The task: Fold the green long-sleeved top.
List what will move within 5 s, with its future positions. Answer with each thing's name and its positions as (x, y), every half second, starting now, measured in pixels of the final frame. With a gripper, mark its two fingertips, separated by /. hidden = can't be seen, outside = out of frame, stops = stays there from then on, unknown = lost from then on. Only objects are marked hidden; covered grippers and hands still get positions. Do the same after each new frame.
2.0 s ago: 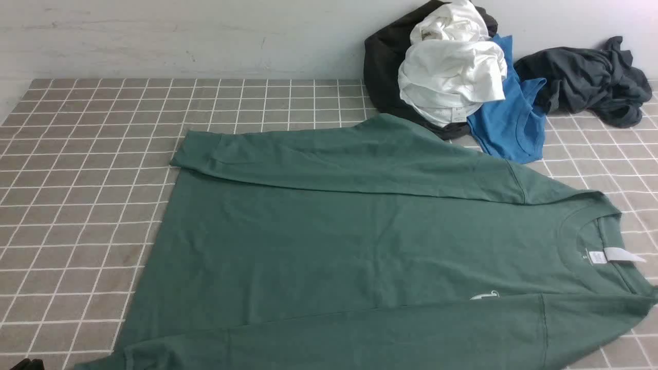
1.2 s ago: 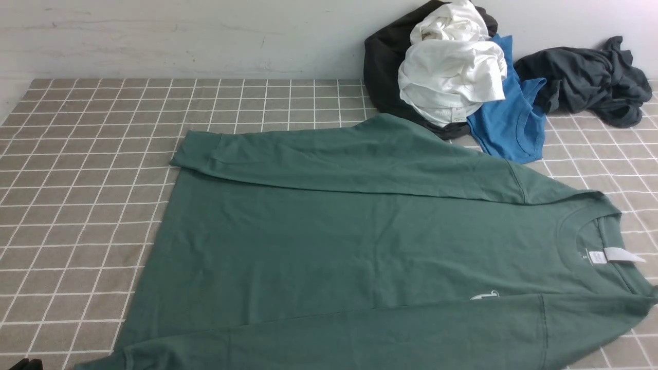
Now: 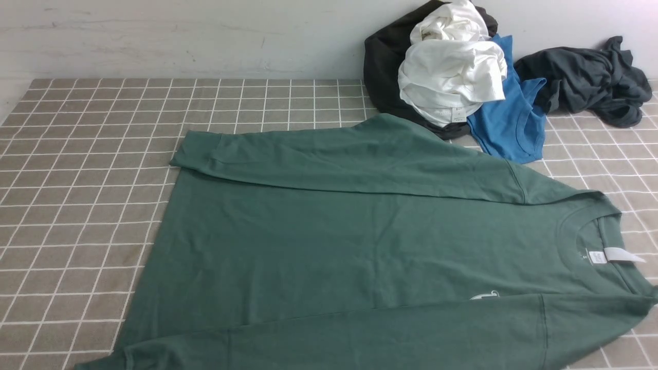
robot's left gripper: outside outside (26, 214)/(28, 214) (81, 351)/(133, 351) outside/(114, 369) (103, 325)/(103, 325) (126, 195)/(126, 195) (146, 182)/(177, 183) (157, 242)/(182, 244) (165, 229)/(165, 229) (163, 215)/(163, 215)
robot's right gripper: outside outside outside (569, 340)/(569, 340) (551, 339)/(551, 339) (549, 333)/(549, 333) (548, 327)/(548, 327) (546, 327)/(546, 327) (545, 323)/(546, 322) (500, 302)/(531, 293) (519, 303)/(538, 301)

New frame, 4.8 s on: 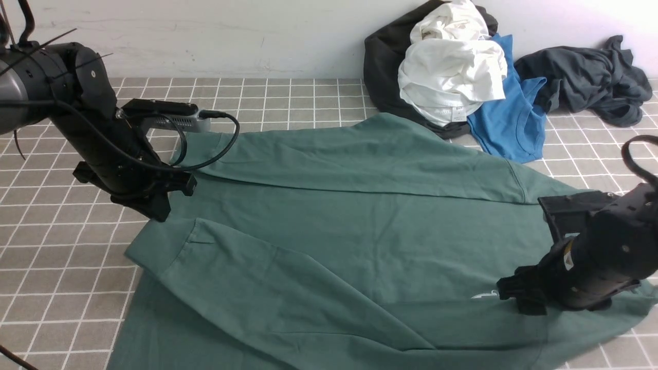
robot's left gripper: (163, 215)/(163, 215) (160, 209)/(161, 209) (169, 190)/(173, 190) (166, 148)/(196, 148) (182, 160)/(187, 160) (154, 143)/(155, 143) (130, 249)/(134, 250) (131, 320)/(154, 359) outside outside outside
robot's right gripper: (523, 307)/(558, 304) (542, 282)/(543, 281) (555, 261)/(559, 261) (535, 290)/(556, 285) (523, 308)/(543, 303) (542, 286)/(561, 280) (527, 276)/(546, 270) (499, 338)/(515, 328) (485, 336)/(499, 324) (485, 336)/(498, 324) (505, 339)/(514, 303)

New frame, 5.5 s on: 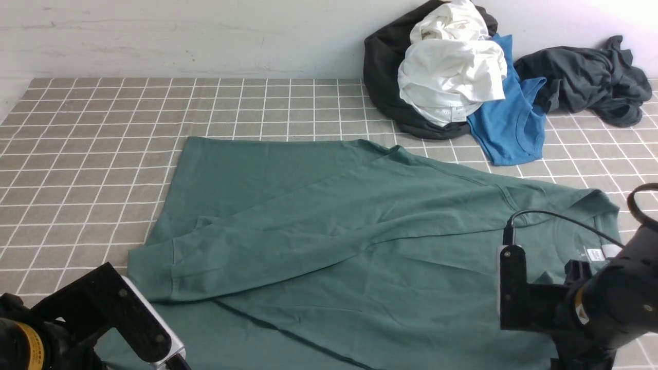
green long-sleeved top: (364, 270) (362, 241) (360, 213) (360, 196) stops
robot's left gripper: outside (89, 336)/(91, 337) (126, 137)/(129, 137) (164, 116)/(177, 120) (124, 67)/(142, 72) outside (21, 147)/(21, 147) outside outside outside outside
robot's right gripper: outside/(557, 328) (560, 310)/(560, 308) (526, 167)/(527, 166) (489, 161)/(504, 152) (401, 191)/(403, 189) (397, 117)/(397, 117) (359, 200)/(359, 200) (404, 114)/(404, 114) (365, 180)/(365, 180) (491, 85)/(492, 85) (581, 204)/(621, 204)

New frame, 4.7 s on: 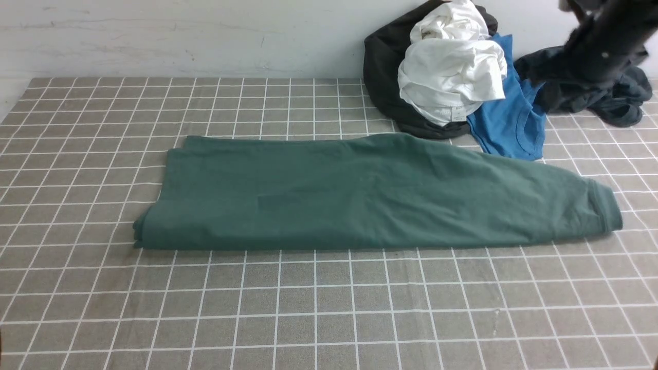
green long-sleeved top: (365, 196) (365, 196) (386, 193) (370, 198) (355, 203) (349, 202) stops
robot's left gripper: outside outside (5, 301)/(5, 301) (7, 293)/(8, 293) (8, 294)/(9, 294) (9, 292)/(9, 292) (8, 283)/(8, 283) outside outside stops
robot's right gripper: (547, 112)/(560, 109) (582, 224)/(622, 228) (618, 200)/(621, 200) (488, 82)/(491, 82) (252, 186)/(259, 184) (274, 147)/(295, 136) (229, 187)/(229, 187) (353, 58)/(353, 58) (508, 262)/(508, 262) outside outside

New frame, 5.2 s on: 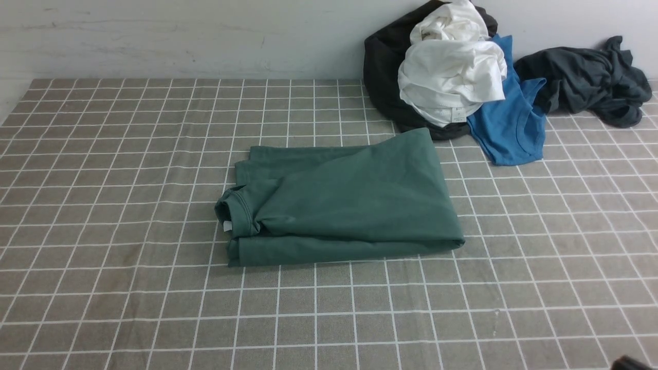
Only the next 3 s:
robot's left gripper: outside outside outside (2, 342)/(3, 342) outside stops
robot's right gripper: (618, 369)/(618, 369) outside stops

